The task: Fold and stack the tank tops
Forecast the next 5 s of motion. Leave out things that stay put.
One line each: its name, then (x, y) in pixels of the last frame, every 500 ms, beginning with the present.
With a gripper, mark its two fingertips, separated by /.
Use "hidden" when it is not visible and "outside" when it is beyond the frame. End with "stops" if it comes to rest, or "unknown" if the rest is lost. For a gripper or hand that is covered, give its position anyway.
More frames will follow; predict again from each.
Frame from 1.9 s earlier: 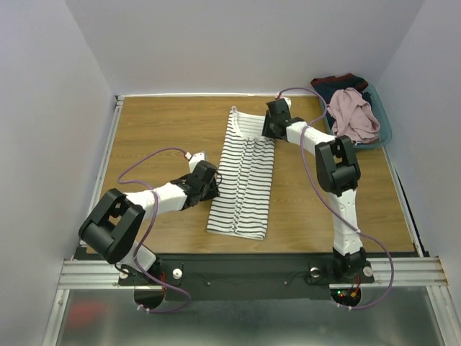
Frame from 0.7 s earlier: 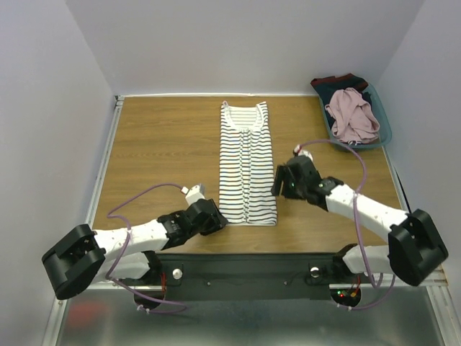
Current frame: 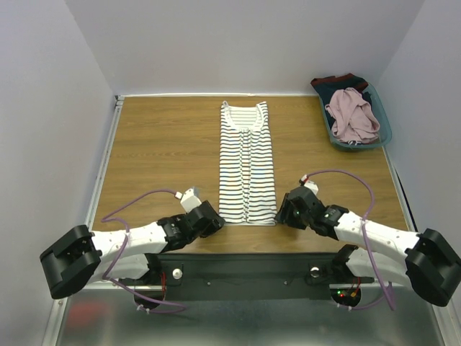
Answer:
black-and-white striped tank top: (246, 168) (246, 168) (246, 172) (245, 189) (245, 196) (244, 185) (244, 178) (244, 174) (244, 171) (243, 168) (243, 165)
robot's left gripper: (216, 225)/(224, 220) (220, 221)/(226, 217) (225, 222)/(225, 222) (236, 259)/(236, 259) (230, 248)/(230, 248) (226, 221)/(226, 221) (220, 201)/(220, 201) (221, 183)/(221, 183) (221, 170)/(221, 170) (222, 163)/(222, 163) (221, 159)/(229, 156)
robot's right gripper: (275, 218)/(286, 221) (269, 217)/(276, 220) (273, 221)/(273, 221) (269, 255)/(269, 255) (268, 245)/(268, 245) (267, 219)/(268, 219) (266, 196)/(266, 196) (266, 177)/(266, 177) (265, 168)/(265, 168) (265, 166)/(265, 166) (260, 164)/(273, 166)

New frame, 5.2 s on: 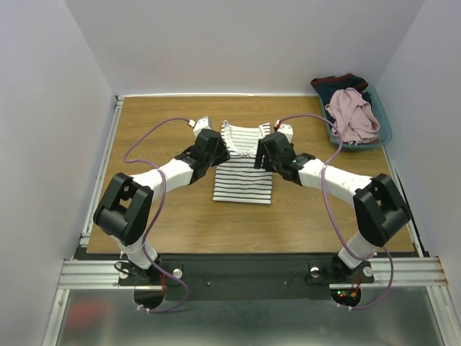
black-and-white striped tank top: (243, 165) (243, 165) (243, 165) (243, 165) (243, 165) (243, 170) (245, 193) (244, 193) (244, 189) (243, 182) (243, 180)
robot's left gripper: (219, 155)/(229, 152) (213, 160)/(222, 156) (205, 204)/(216, 199) (210, 202)/(220, 197) (213, 199)/(220, 196) (219, 199)/(219, 199) (228, 222)/(228, 222) (226, 205)/(226, 205) (218, 175)/(218, 175) (223, 150)/(226, 149) (213, 135)/(222, 130)
robot's right gripper: (257, 160)/(275, 163) (260, 162)/(277, 164) (268, 199)/(280, 202) (267, 204)/(275, 206) (266, 202)/(272, 204) (269, 201)/(269, 201) (265, 229)/(265, 229) (260, 214)/(260, 214) (273, 188)/(273, 188) (278, 169)/(280, 169) (274, 164)/(287, 167)

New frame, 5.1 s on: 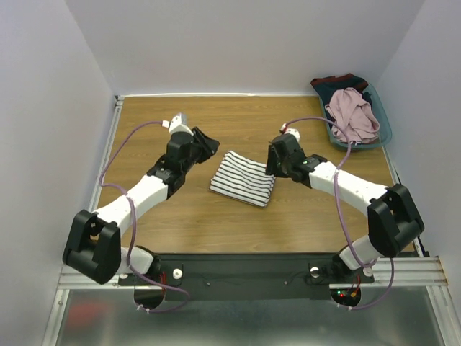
black-and-white striped tank top: (243, 180) (246, 182) (242, 183) (236, 184) (220, 165) (171, 133) (148, 121) (130, 119) stops
robot's left gripper: (212, 147)/(219, 143) (217, 191)/(229, 183) (216, 210)/(225, 200) (220, 201)/(226, 194) (201, 161)/(202, 160) (150, 131)/(151, 131) (126, 116)/(127, 116) (104, 106)/(119, 102) (142, 76)/(158, 69) (214, 142)/(229, 141) (207, 155)/(221, 157)
robot's right gripper: (267, 169)/(278, 170) (266, 198)/(271, 198) (259, 202)/(262, 202) (247, 204)/(251, 205) (238, 179)/(252, 181) (243, 173)/(259, 173) (247, 174)/(263, 173) (242, 170)/(260, 169) (277, 125)/(294, 131) (345, 94)/(358, 106) (351, 105)/(355, 108)

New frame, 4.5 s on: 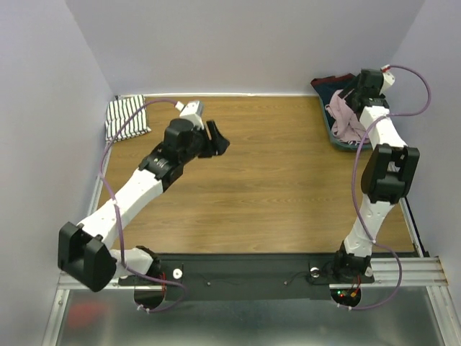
pink tank top: (353, 117) (352, 116) (356, 109) (358, 89) (247, 161) (218, 177) (217, 177) (217, 177) (218, 174) (226, 161) (237, 149)
robot's left gripper: (214, 142)/(229, 141) (207, 155)/(221, 157) (208, 159)/(222, 160) (209, 152)/(224, 153) (211, 149)/(225, 148) (194, 187)/(202, 183) (187, 216)/(196, 208) (189, 216)/(193, 212) (193, 212)/(193, 212) (204, 197)/(204, 197) (188, 182)/(188, 182)
robot's right gripper: (345, 94)/(358, 106) (351, 105)/(355, 108) (366, 92)/(367, 93) (367, 67)/(368, 68) (277, 99)/(294, 106) (259, 165)/(274, 167) (245, 183)/(258, 184) (248, 186)/(254, 186) (248, 185)/(255, 186) (260, 128)/(261, 128) (236, 73)/(241, 73)

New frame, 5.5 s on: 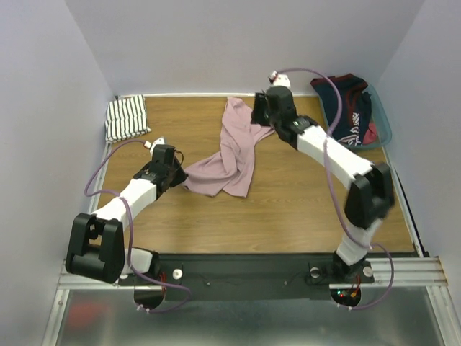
pink tank top: (232, 151) (232, 151) (232, 151) (232, 151) (232, 151) (233, 151) (237, 149) (242, 147) (249, 131) (235, 109) (247, 81)
robot's left gripper: (185, 176)/(185, 176) (188, 176)/(188, 176) (188, 175)/(188, 175) (188, 175)/(188, 175) (189, 175)/(189, 175) (191, 175)/(191, 175) (192, 148)/(192, 148) (178, 108)/(178, 108) (165, 86)/(165, 86) (193, 30)/(193, 30) (188, 72)/(188, 72)
robot's right gripper: (252, 114)/(266, 115) (253, 200)/(266, 201) (243, 189)/(254, 190) (243, 194)/(253, 195) (239, 194)/(249, 195) (248, 193)/(248, 193) (271, 149)/(271, 149) (301, 102)/(301, 102) (323, 78)/(323, 78) (288, 45)/(288, 45) (298, 75)/(298, 75)

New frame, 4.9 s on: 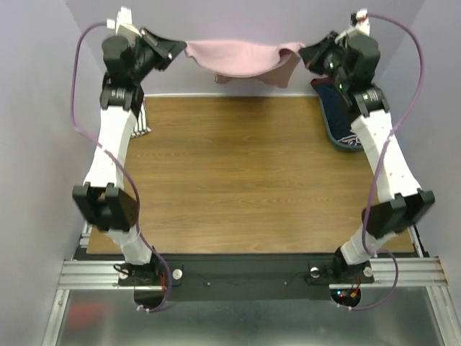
pink tank top: (246, 62) (249, 158) (251, 166) (251, 166) (253, 165) (254, 165) (254, 165) (254, 165) (254, 165) (253, 169) (252, 169)
robot's left gripper: (186, 46)/(186, 46) (205, 199)/(205, 199) (197, 190)/(202, 187) (201, 148)/(207, 145) (201, 146)/(209, 142) (197, 145)/(205, 141) (200, 145)/(208, 142) (202, 146)/(209, 144) (205, 145)/(206, 145) (203, 149)/(203, 149) (197, 144)/(203, 141)
robot's right gripper: (300, 50)/(300, 50) (292, 195)/(299, 200) (297, 185)/(309, 194) (294, 183)/(302, 189) (295, 187)/(303, 192) (302, 187)/(313, 194) (236, 200)/(247, 200) (201, 216)/(212, 213) (206, 217)/(208, 216) (216, 231)/(218, 230) (209, 228)/(217, 224)

